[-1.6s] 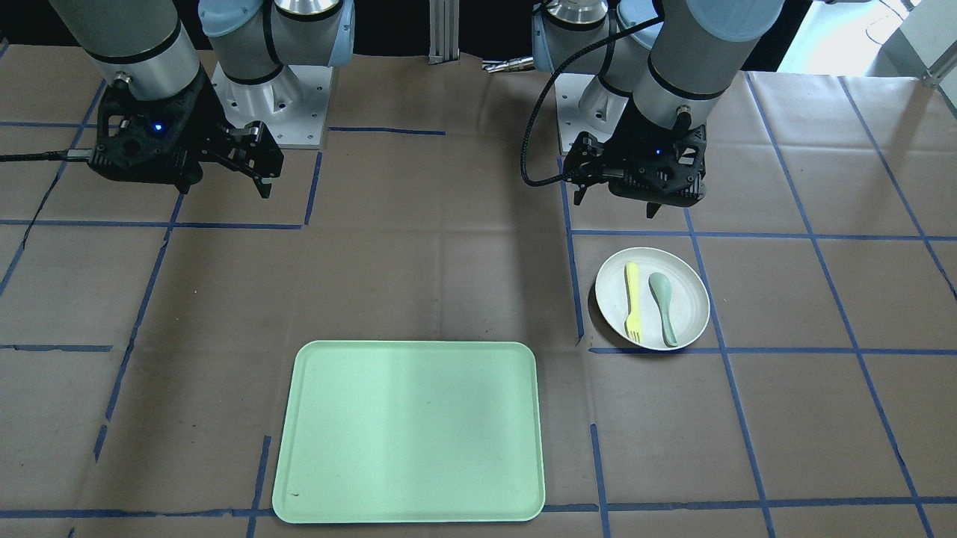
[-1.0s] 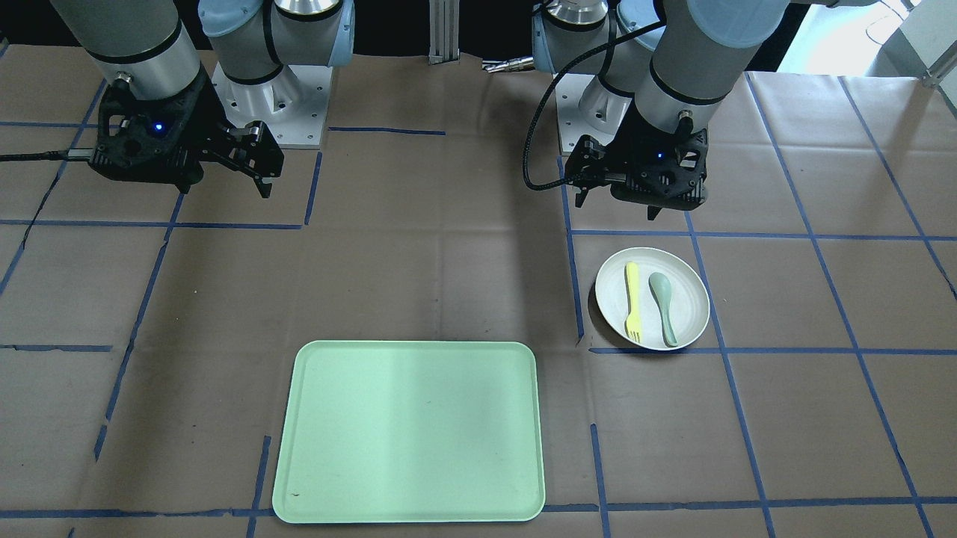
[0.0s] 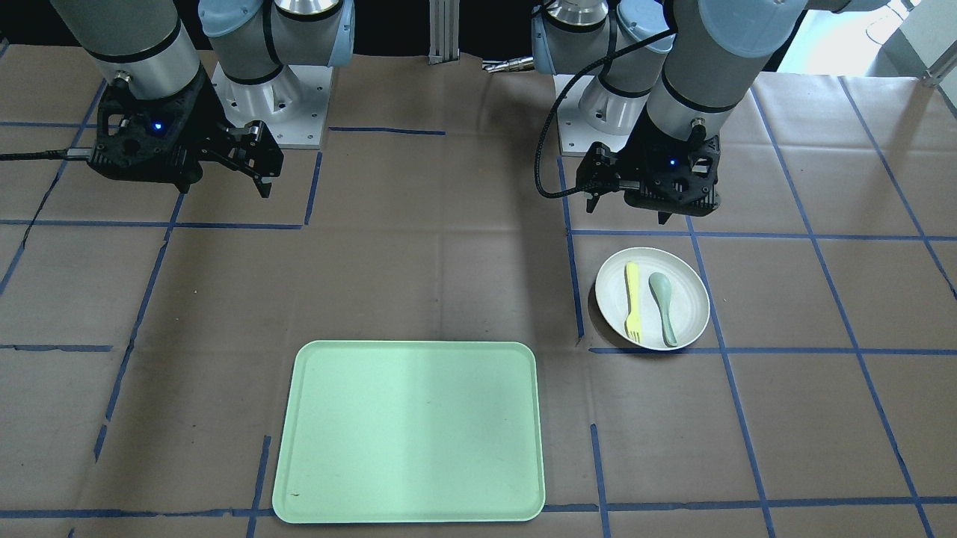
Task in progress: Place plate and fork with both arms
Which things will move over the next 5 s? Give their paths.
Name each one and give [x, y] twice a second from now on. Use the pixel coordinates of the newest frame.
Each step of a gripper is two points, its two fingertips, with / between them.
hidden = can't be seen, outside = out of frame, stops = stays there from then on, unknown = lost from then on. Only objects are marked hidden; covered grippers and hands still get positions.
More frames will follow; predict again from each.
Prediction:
white round plate: [652, 297] [652, 297] [652, 297] [652, 297] [652, 297] [652, 297] [652, 297] [652, 298] [647, 300] [589, 324] [530, 348]
yellow plastic fork: [632, 302] [632, 302] [632, 302] [632, 302] [632, 302] [632, 302] [632, 302] [632, 302] [628, 305] [569, 329] [510, 354]
grey-green spoon: [664, 306] [664, 306] [664, 306] [664, 306] [664, 306] [664, 306] [664, 306] [664, 307] [659, 309] [603, 332] [546, 356]
robot's left gripper: [656, 218]/[592, 208] [677, 224]/[615, 216] [726, 249]/[667, 240] [745, 270]/[694, 262] [737, 289]/[694, 283] [729, 298]/[688, 292] [719, 301]/[687, 296] [702, 299]/[695, 298] [699, 300]/[697, 300] [665, 311]/[663, 311] [593, 341]/[592, 341]

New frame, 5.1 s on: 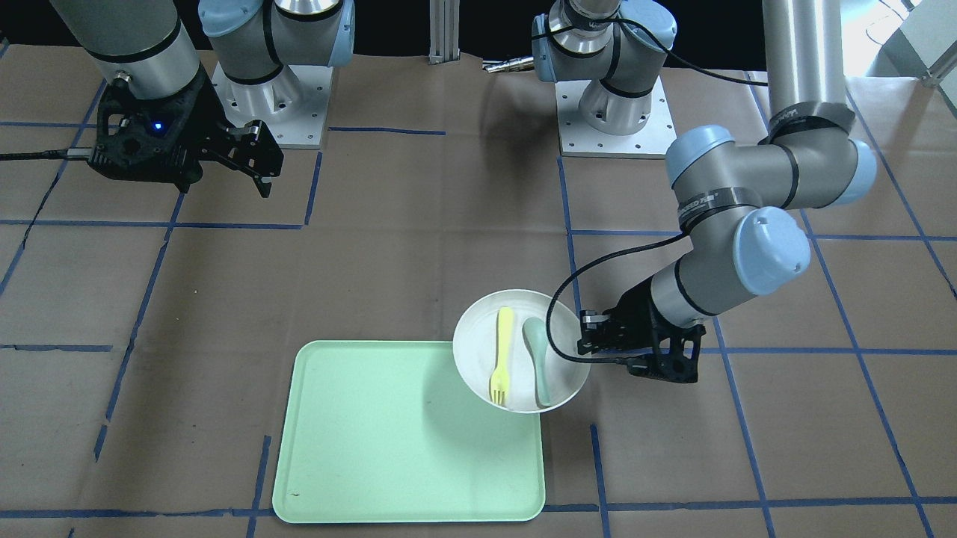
white round plate: [522, 351] [466, 392] [441, 411] [434, 419] stops
yellow plastic fork: [502, 357] [449, 395] [424, 414] [417, 422] stops
grey-green spoon: [538, 359] [486, 400] [461, 420] [453, 428] stops
robot's left gripper: [582, 349]/[581, 348] [517, 403]/[515, 403] [501, 427]/[499, 426] [499, 426]/[497, 426] [494, 425]/[491, 424] [516, 418]/[470, 410] [577, 349]/[516, 340] [625, 239]/[562, 232] [647, 195]/[583, 189] stops
robot's right gripper: [267, 196]/[194, 192] [267, 196]/[194, 192] [267, 196]/[194, 193] [267, 196]/[194, 193] [267, 196]/[194, 193] [267, 197]/[194, 194] [265, 199]/[191, 195] [267, 217]/[191, 214] [316, 271]/[238, 269] [398, 333]/[324, 328] [428, 383]/[361, 377]

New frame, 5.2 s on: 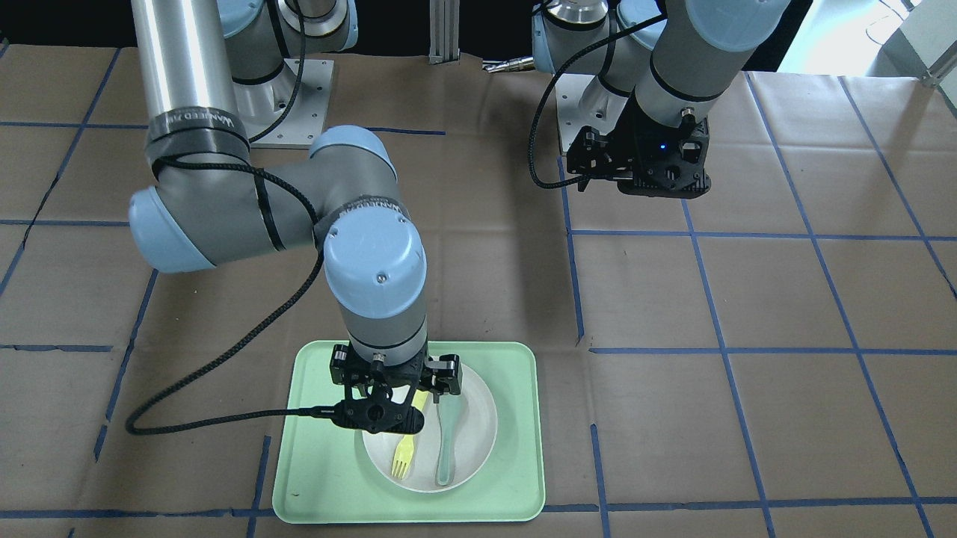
yellow plastic fork: [411, 426] [411, 426] [411, 426] [411, 426] [412, 426] [413, 427] [414, 427] [414, 428] [402, 425] [365, 414] [333, 407]
robot's right gripper: [437, 401]/[372, 395] [431, 419]/[387, 414] [428, 419]/[397, 415] [427, 418]/[402, 415] [427, 418]/[403, 415] [428, 420]/[403, 417] [424, 420]/[406, 418] [420, 421]/[410, 419] [423, 416]/[413, 415] [399, 393]/[388, 392] [340, 401]/[330, 400]

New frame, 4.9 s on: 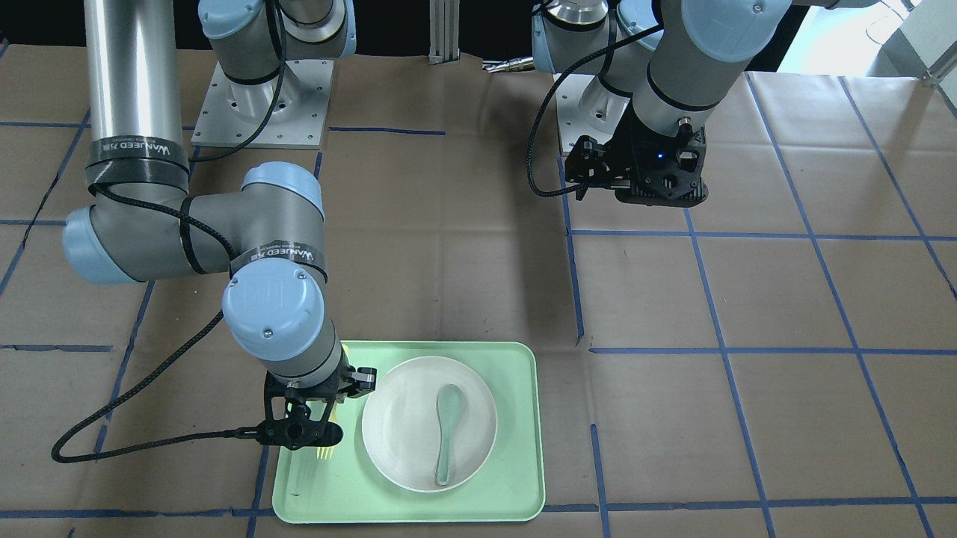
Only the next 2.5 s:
yellow plastic fork: [333, 405] [329, 422] [325, 433] stops
robot's right gripper: [344, 397]/[333, 397] [339, 423]/[329, 423] [338, 429]/[317, 428] [339, 412]/[276, 410] [288, 324]/[216, 325] [274, 236]/[202, 235]

